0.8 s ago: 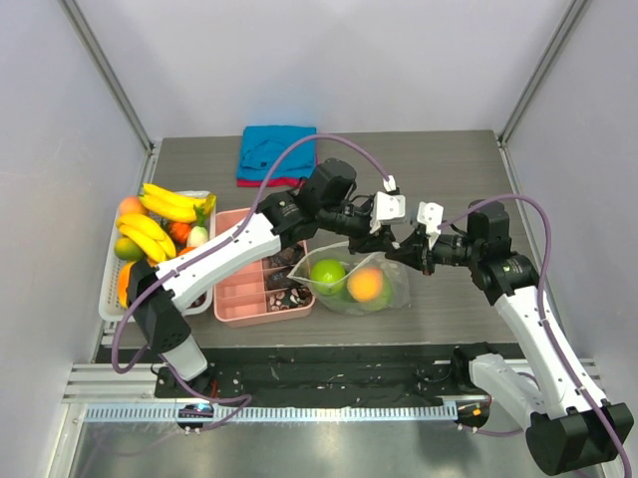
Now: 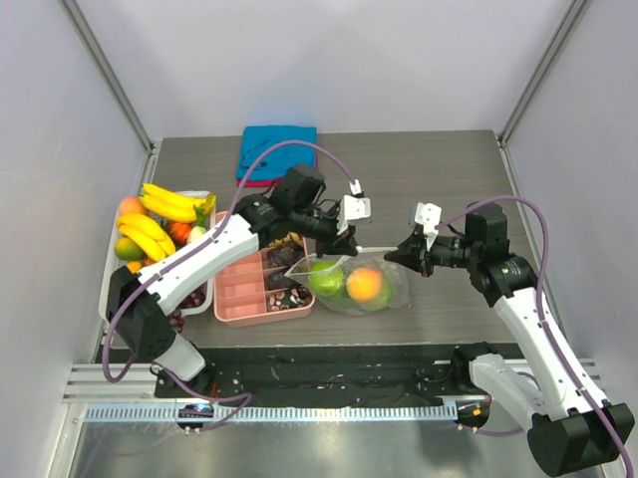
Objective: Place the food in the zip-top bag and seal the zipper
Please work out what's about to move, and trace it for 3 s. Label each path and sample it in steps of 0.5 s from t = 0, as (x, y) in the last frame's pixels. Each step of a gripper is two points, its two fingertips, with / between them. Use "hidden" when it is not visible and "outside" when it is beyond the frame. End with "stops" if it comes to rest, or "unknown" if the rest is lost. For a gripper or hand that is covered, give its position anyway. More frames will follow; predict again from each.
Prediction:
clear zip-top bag with fruit: (355, 281) (360, 274) (360, 273) (367, 229) (374, 221) (376, 249) (378, 267)
robot's left gripper: (356, 251)/(356, 252) (304, 259)/(304, 260) (294, 262)/(294, 263) (307, 212)/(307, 213) (324, 204)/(325, 204) (333, 272)/(334, 274) (309, 231)/(322, 263)
robot's right gripper: (386, 254)/(386, 254) (397, 242)/(397, 242) (400, 240)/(400, 240) (410, 206)/(411, 206) (413, 216)/(414, 215) (417, 292)/(424, 255) (412, 269)/(432, 239)

